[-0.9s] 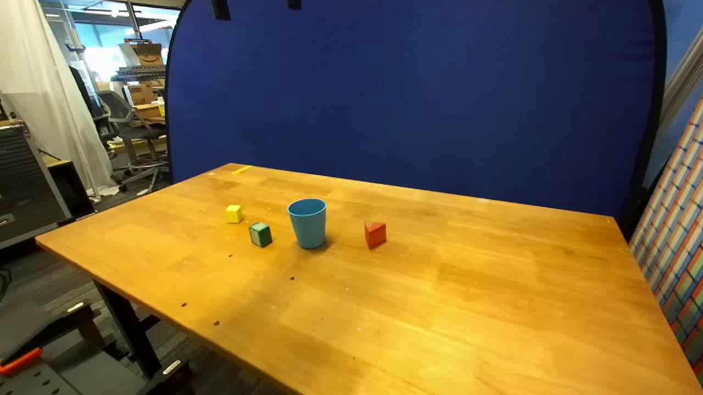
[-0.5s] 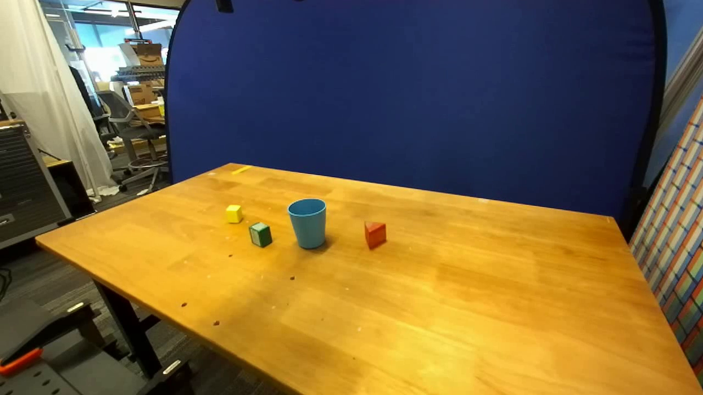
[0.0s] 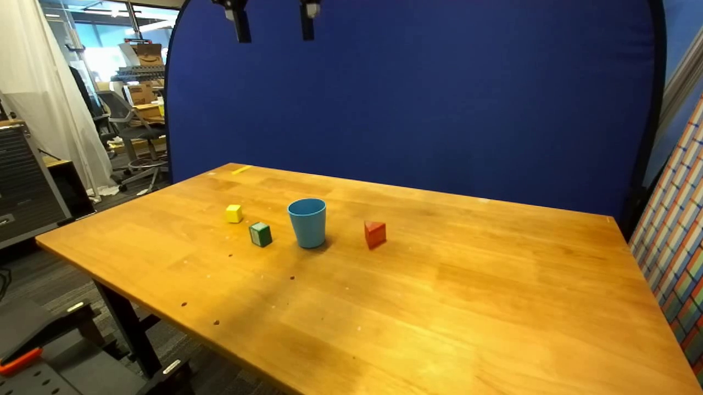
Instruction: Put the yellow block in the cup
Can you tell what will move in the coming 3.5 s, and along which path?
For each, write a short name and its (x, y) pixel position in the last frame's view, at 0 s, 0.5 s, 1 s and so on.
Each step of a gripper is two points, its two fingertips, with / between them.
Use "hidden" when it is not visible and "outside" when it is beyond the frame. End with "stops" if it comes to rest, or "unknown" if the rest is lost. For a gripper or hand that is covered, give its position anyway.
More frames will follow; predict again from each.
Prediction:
yellow block: (234, 214) (234, 214) (234, 214) (235, 214) (235, 214) (242, 211) (292, 172) (298, 175)
robot gripper: (245, 42)/(309, 39) (257, 120)/(305, 123) (238, 169)/(280, 174) (229, 195)/(262, 201) (227, 208)/(251, 212) (232, 215)/(248, 218) (282, 177)/(297, 180) (287, 180)/(303, 184)

